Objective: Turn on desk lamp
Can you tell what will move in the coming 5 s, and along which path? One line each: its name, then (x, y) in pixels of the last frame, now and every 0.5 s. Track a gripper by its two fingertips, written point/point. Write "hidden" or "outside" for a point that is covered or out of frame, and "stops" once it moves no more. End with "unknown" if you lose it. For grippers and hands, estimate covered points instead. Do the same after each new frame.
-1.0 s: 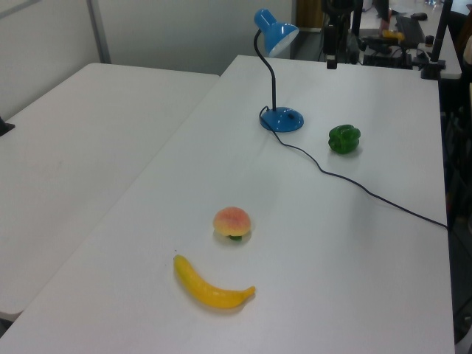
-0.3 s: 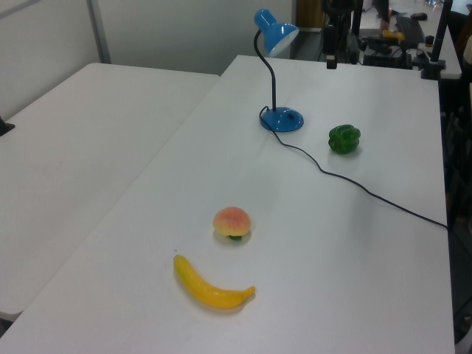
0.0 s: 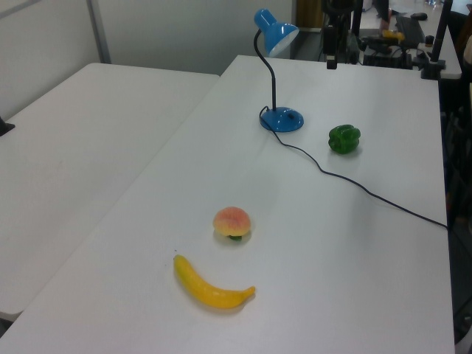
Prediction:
gripper: (341, 53)/(332, 68) (337, 64)/(335, 68) (336, 70)/(336, 70) (332, 89)/(332, 89) (328, 113)/(328, 113) (317, 122)/(317, 122) (311, 121)/(311, 121) (302, 114)/(302, 114) (293, 109)/(293, 109) (291, 112)/(291, 112) (289, 112)/(289, 112)

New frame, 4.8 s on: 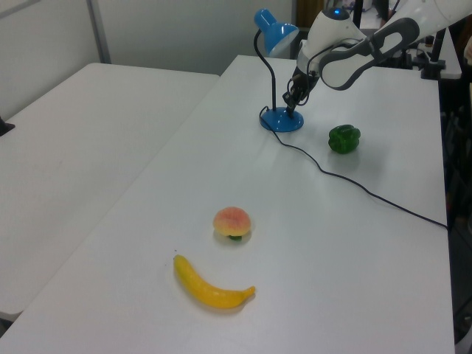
gripper: (289, 111)/(289, 111) (289, 112)/(289, 112) (289, 112)/(289, 112) (291, 112)/(291, 112) (291, 113)/(291, 113) (290, 113)/(290, 113) (290, 113)/(289, 113) (300, 116)/(299, 116) (312, 111)/(312, 111) (329, 90)/(329, 90) (344, 68)/(344, 69)

